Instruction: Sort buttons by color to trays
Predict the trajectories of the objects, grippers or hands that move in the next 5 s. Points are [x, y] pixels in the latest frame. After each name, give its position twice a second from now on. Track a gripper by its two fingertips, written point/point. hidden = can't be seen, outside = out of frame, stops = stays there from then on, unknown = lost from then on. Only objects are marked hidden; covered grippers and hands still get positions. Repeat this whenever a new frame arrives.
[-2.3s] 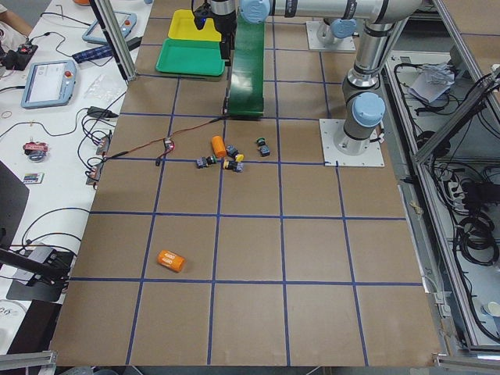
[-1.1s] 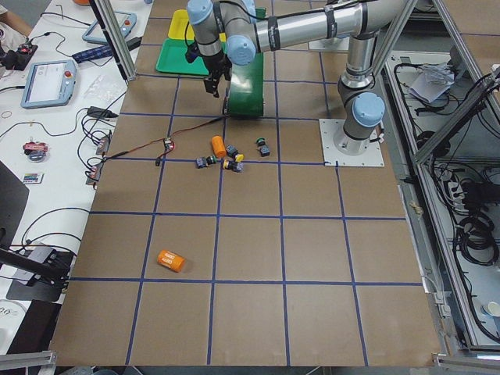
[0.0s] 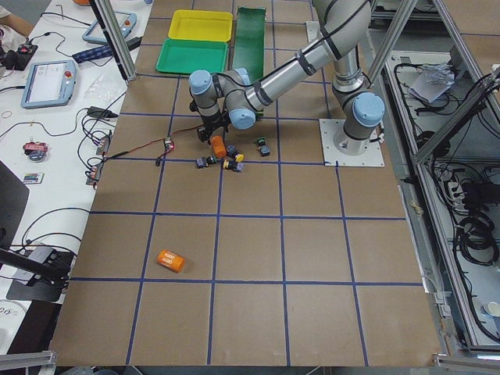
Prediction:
plain orange cylinder: [219, 146] [221, 129] [223, 112] [226, 97] [238, 94] [246, 91] [246, 89] [247, 87] [247, 84] [247, 81] [247, 78]
robot's left gripper: [211, 143]/[226, 132] [217, 151]/[227, 143] [212, 136]/[222, 131] [221, 99]/[232, 96] [237, 92]/[247, 91] [241, 95]/[252, 92] [233, 87]/[251, 83] [229, 119]/[247, 106] [226, 167]/[238, 148] [205, 211]/[213, 189] [202, 252]/[206, 227]

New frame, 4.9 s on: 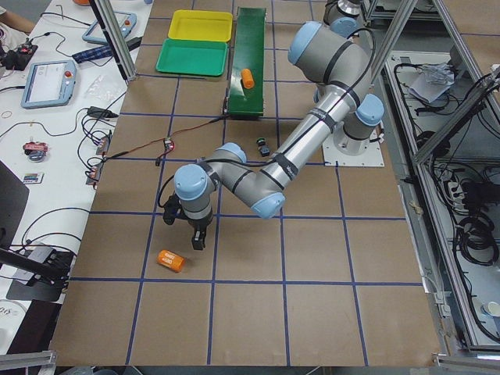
plain orange cylinder: [247, 78] [247, 75] [248, 73] [248, 70] [248, 67] [248, 65] [248, 62] [248, 59] hidden hidden hidden
orange cylinder with white print: [171, 260] [171, 260] [171, 260] [173, 258] [176, 256] [179, 209] [188, 163] [208, 124] [226, 93] [235, 90] [242, 88]
robot's left gripper: [203, 245]/[208, 221] [188, 266]/[193, 241] [174, 268]/[182, 244] [172, 266]/[180, 244] [177, 261]/[181, 248] [181, 233]/[186, 220] [182, 166]/[189, 155] [216, 129]/[221, 119] [224, 98]/[231, 91] [234, 87]/[244, 83] [244, 88]/[254, 87]

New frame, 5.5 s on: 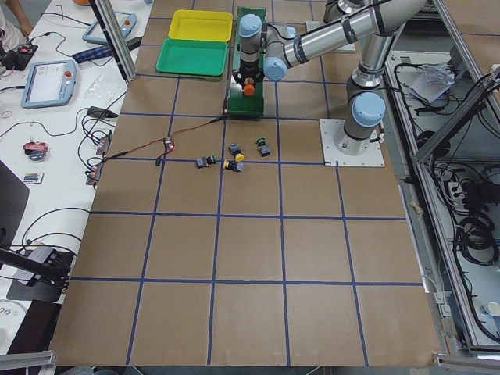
plain orange cylinder: hidden hidden hidden [249, 41] [249, 39] [250, 36] [250, 34] [250, 32] [250, 29] [250, 27] [250, 24]
orange cylinder with white print: [249, 87] [248, 86] [246, 85] hidden hidden hidden [247, 71] [247, 68] hidden hidden hidden
green push button: [262, 147] [262, 147] [262, 147] [262, 147] [262, 147] [262, 147] [262, 147] [261, 146] [258, 136] [254, 117] [249, 99]
robot's left gripper: [244, 88]/[254, 88] [239, 85]/[256, 85] [231, 90]/[250, 88] [237, 118]/[257, 111] [247, 138]/[267, 131] [253, 146]/[272, 139] [257, 148]/[275, 141] [260, 152]/[269, 149] [250, 141]/[257, 137] [243, 113]/[245, 106] [249, 97]/[248, 90]

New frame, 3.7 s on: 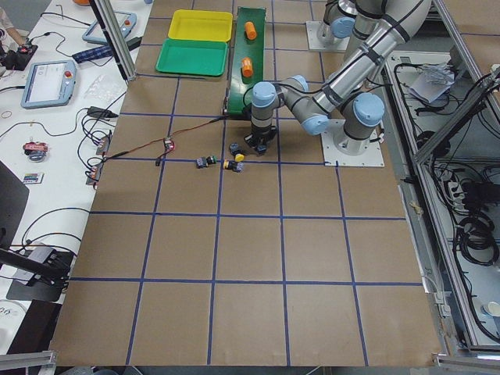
plain orange cylinder: [250, 30] [250, 28] [250, 26] [250, 23] [250, 21] [250, 19] [250, 17] [251, 15] [251, 13] [251, 11] [251, 9]
orange cylinder with white print: [247, 67] hidden hidden hidden hidden hidden hidden [248, 49] [248, 47] [248, 44] [248, 42]
green push button: [260, 145] [256, 127] [251, 108] [248, 92] [248, 91] [248, 90] hidden hidden hidden hidden [248, 76]
robot's left gripper: [257, 149]/[265, 146] [244, 128]/[249, 123] [245, 103]/[245, 96] [251, 97]/[249, 90] [248, 98]/[245, 83] [237, 105]/[235, 88] [232, 124]/[238, 107] [233, 140]/[248, 129] [230, 151]/[248, 142] [229, 153]/[246, 146] [227, 146]/[235, 143]

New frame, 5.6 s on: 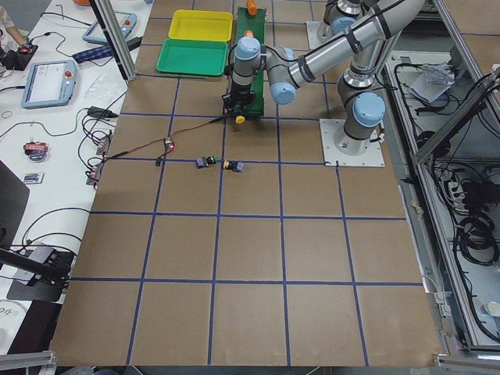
plain orange cylinder: [252, 7] [249, 5] [246, 3] [243, 2] [242, 2] [242, 2] [242, 2] [242, 2] [242, 2] hidden hidden
orange cylinder with white print: [248, 38] hidden hidden hidden [249, 29] [250, 27] hidden hidden hidden hidden [251, 16]
green push button: hidden hidden hidden [249, 63] [249, 60] [249, 58] [249, 56] [250, 53] [250, 51] hidden hidden
yellow push button: [238, 115] [241, 106] [244, 97] [246, 91] hidden [246, 83] [246, 81] [247, 79] [247, 76] [247, 73] [248, 71]
green push button: [205, 162] [205, 162] [205, 162] [205, 162] [205, 162] [205, 162] [206, 158] [206, 152] [211, 141] [229, 115] [244, 94]
robot's left gripper: [232, 112]/[240, 111] [240, 94]/[248, 94] [237, 88]/[251, 89] [216, 97]/[236, 93] [211, 130]/[220, 113] [205, 157]/[205, 140] [203, 168]/[201, 152] [207, 166]/[205, 158] [207, 144]/[206, 136] [228, 105]/[230, 98] [242, 99]/[243, 92]
robot's right gripper: outside outside outside outside [255, 4]/outside [251, 14]/[254, 4] [249, 30]/[252, 19] [249, 40]/[252, 30] [252, 46]/[254, 36] [252, 49]/[255, 39] [252, 53]/[254, 42]

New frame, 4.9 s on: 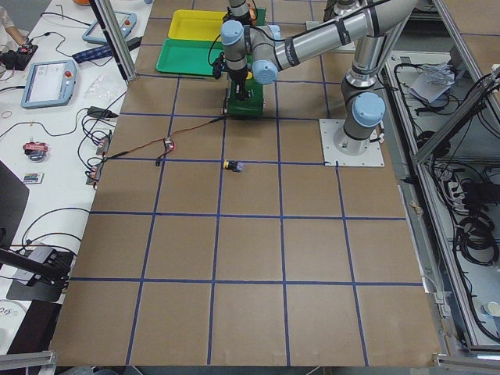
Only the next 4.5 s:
orange cylinder with white print: [251, 16] [251, 15] [251, 13] [251, 11] [251, 9] [251, 7] [251, 5] [253, 4] [258, 4] [265, 5]
yellow push button: [248, 71] hidden hidden hidden hidden [248, 58] [248, 55] hidden hidden hidden
green push button: [244, 95] [245, 93] [246, 91] [246, 88] [246, 85] [246, 82] [247, 78] [247, 75] hidden hidden
yellow push button: [233, 166] [233, 166] [233, 166] [233, 166] [233, 166] [233, 166] [233, 164] [230, 138] [233, 111] [243, 93]
robot's left gripper: [242, 100]/[243, 93] [243, 97]/[244, 88] [230, 98]/[232, 82] [217, 134]/[222, 117] [218, 157]/[224, 139] [225, 170]/[230, 153] [226, 170]/[230, 159] [222, 150]/[225, 145] [227, 98]/[232, 94] [241, 80]/[248, 80]
robot's right gripper: [252, 53]/[254, 42] [251, 49]/[252, 44] [244, 37]/[245, 32] [224, 33]/[225, 28] [214, 44]/[215, 40] [212, 49]/[214, 42] [212, 40]/[216, 30] [227, 35]/[236, 26] [241, 38]/[253, 31] [244, 42]/[256, 35]

